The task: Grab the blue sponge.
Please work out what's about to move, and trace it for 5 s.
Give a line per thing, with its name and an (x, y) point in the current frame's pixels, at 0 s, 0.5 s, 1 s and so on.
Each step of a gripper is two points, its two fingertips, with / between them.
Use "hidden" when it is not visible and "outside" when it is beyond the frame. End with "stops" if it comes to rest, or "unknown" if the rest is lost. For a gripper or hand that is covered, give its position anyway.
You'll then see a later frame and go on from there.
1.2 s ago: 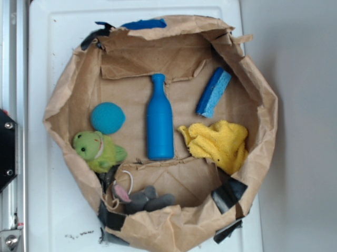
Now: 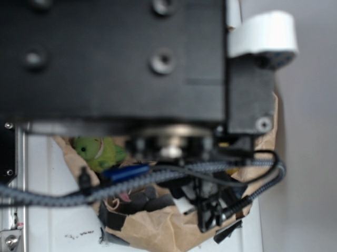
black robot gripper: (140, 129)/(211, 137) (140, 129)/(211, 137) (129, 120)/(193, 125) (131, 100)/(188, 105) (146, 89)/(199, 97) (167, 100)/(218, 112) (182, 97)/(231, 110) (182, 89)/(231, 100) (184, 85)/(233, 98) (192, 83)/(240, 98) (197, 84)/(240, 103)

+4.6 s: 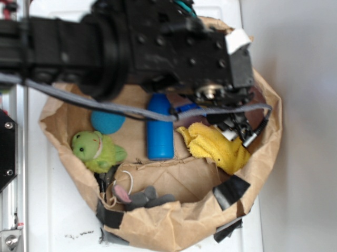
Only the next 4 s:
blue sponge: hidden (213, 92) (213, 92) (213, 92) (213, 92) hidden hidden hidden (157, 104)
black robot gripper: (194, 83)/(241, 98) (198, 85)/(240, 104) (198, 84)/(239, 104) (197, 80)/(239, 101) (194, 79)/(235, 99) (194, 83)/(231, 101) (198, 89)/(224, 102) (184, 93)/(203, 103) (157, 99)/(177, 108)

